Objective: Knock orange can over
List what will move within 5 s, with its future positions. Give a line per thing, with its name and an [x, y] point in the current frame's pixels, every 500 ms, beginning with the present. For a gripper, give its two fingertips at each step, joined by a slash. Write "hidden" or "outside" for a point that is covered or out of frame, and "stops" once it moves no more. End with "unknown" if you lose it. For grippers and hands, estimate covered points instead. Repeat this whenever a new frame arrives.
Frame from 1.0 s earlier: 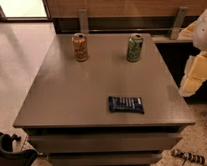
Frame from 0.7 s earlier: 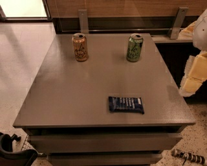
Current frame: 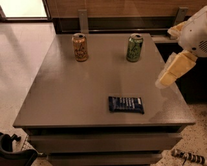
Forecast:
orange can: [80, 47] [80, 47] [80, 47] [80, 47] [80, 47] [80, 47] [80, 47] [80, 47] [80, 47] [78, 48] [75, 49]
robot gripper: [159, 85]/[169, 31] [137, 75]/[157, 29] [115, 65]/[146, 27] [99, 58]/[137, 25] [96, 55]/[134, 24] [85, 48]/[122, 23] [76, 47]/[112, 25] [69, 48]/[103, 29] [65, 50]/[97, 32] [67, 50]/[84, 40] [68, 50]/[79, 43]

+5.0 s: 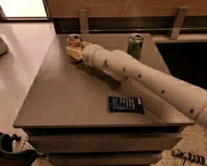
orange can: [75, 49] [75, 47] [74, 41] [77, 38] [80, 36] [81, 37] [78, 44] [76, 49] [74, 55] [73, 57] [72, 59]
robot gripper: [68, 50]/[79, 43] [67, 48]/[78, 41] [66, 42]/[77, 35] [69, 40]/[79, 34] [72, 39]/[81, 33] [73, 41]/[82, 35] [70, 48]/[79, 41] [69, 54]/[77, 46] [68, 60]/[76, 52] [67, 61]/[75, 53] [65, 63]/[73, 55]

